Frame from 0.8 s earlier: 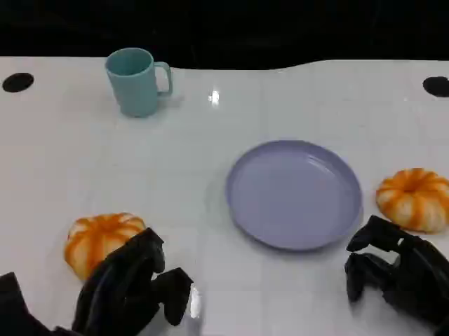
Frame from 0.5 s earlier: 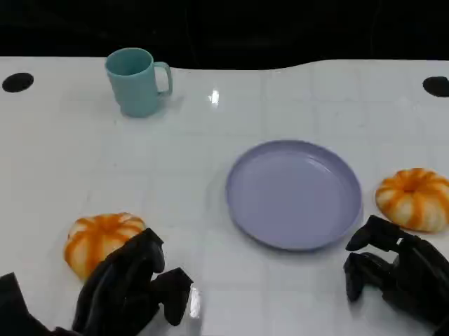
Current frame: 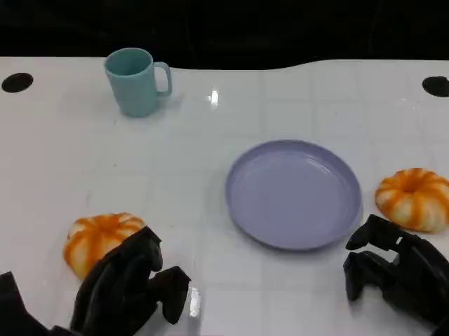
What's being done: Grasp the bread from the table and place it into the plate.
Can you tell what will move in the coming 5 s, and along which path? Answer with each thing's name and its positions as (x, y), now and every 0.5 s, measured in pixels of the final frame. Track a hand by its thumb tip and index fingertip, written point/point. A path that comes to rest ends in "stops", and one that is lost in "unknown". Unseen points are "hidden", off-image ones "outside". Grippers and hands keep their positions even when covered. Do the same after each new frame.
orange striped bread: (105, 246) (105, 246) (105, 246) (105, 246) (105, 246) (107, 243) (109, 240) (110, 235) (114, 218) (139, 187) (217, 154)
left robot hand: (171, 323)/(157, 270) (159, 304)/(192, 311) (166, 301)/(193, 263) (163, 302)/(185, 228) (127, 307)/(153, 238) (121, 294)/(147, 230) (114, 280)/(141, 222) (111, 267)/(136, 216) (123, 248)/(136, 211) (149, 213)/(159, 176) (222, 181)/(235, 143)

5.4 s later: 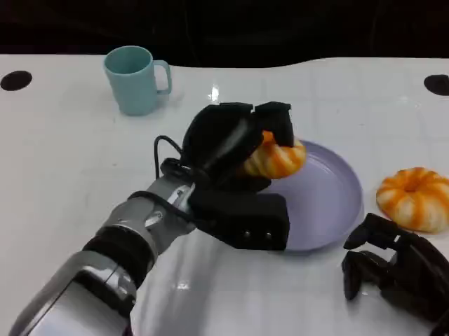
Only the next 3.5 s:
orange striped bread: (270, 155) (283, 167) (275, 180) (268, 192) (270, 196) stops
left robot hand: (271, 182)/(288, 146) (263, 192)/(305, 158) (271, 194)/(306, 138) (278, 195)/(307, 118) (243, 207)/(259, 165) (208, 252)/(205, 223) (187, 307)/(174, 270) (182, 327)/(169, 287)
right robot hand: (349, 300)/(344, 247) (350, 300)/(344, 247) (350, 301)/(344, 248) (350, 302)/(344, 248) (354, 306)/(347, 252) (354, 308)/(349, 256) (354, 309)/(349, 258) (356, 311)/(351, 260)

